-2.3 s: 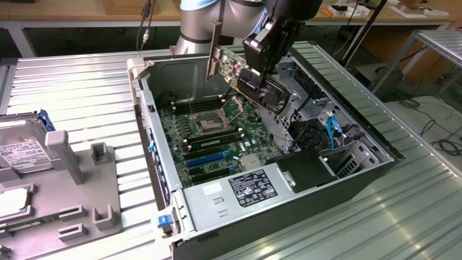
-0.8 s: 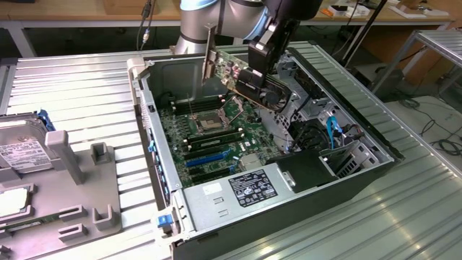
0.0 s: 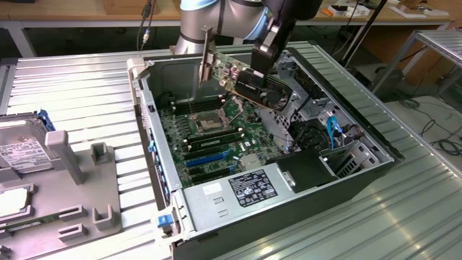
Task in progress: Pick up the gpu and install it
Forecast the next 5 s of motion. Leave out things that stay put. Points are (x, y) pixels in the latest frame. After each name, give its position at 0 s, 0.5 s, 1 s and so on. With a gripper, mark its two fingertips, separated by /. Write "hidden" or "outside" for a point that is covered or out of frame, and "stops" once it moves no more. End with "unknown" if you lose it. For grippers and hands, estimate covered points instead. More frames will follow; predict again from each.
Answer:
graphics card with black fan: (248, 80) (247, 80) (246, 81) (246, 81) (245, 82) (245, 82) (244, 83) (244, 84) (243, 85) (243, 88) (242, 90)

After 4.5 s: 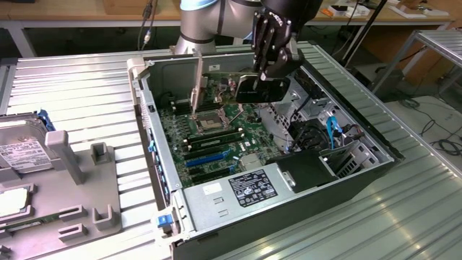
graphics card with black fan: (243, 88) (242, 90) (241, 94) (239, 98) (237, 103) (234, 108) (233, 112) (231, 119) (227, 123) (223, 128) (221, 130)
gripper: (255, 80)/(259, 87) (255, 81)/(259, 87) (254, 84)/(258, 90) (252, 88)/(256, 94) (249, 91)/(252, 98) (247, 97)/(250, 103) (245, 102)/(249, 108) (243, 107)/(247, 113) (238, 113)/(241, 119) (235, 116)/(238, 122) (232, 118)/(235, 125)

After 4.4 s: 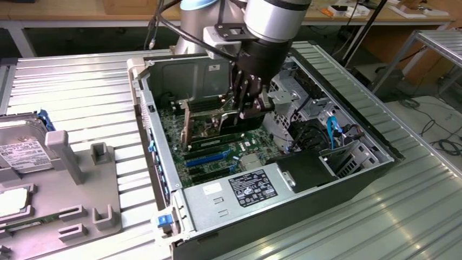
graphics card with black fan: (224, 127) (221, 130) (219, 132) (217, 135) (214, 137) (212, 139) (210, 140) (208, 141) stops
gripper: (235, 115)/(238, 122) (233, 117)/(236, 124) (231, 120)/(234, 126) (228, 123)/(231, 130) (226, 129)/(229, 135) (225, 131)/(228, 138) (220, 132)/(223, 139) (216, 134)/(219, 140) stops

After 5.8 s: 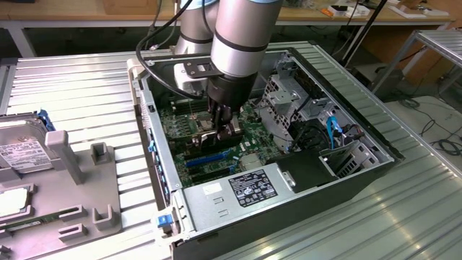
graphics card with black fan: (206, 143) (205, 144) (205, 146) (205, 147) (205, 148) (205, 148) (205, 150) stops

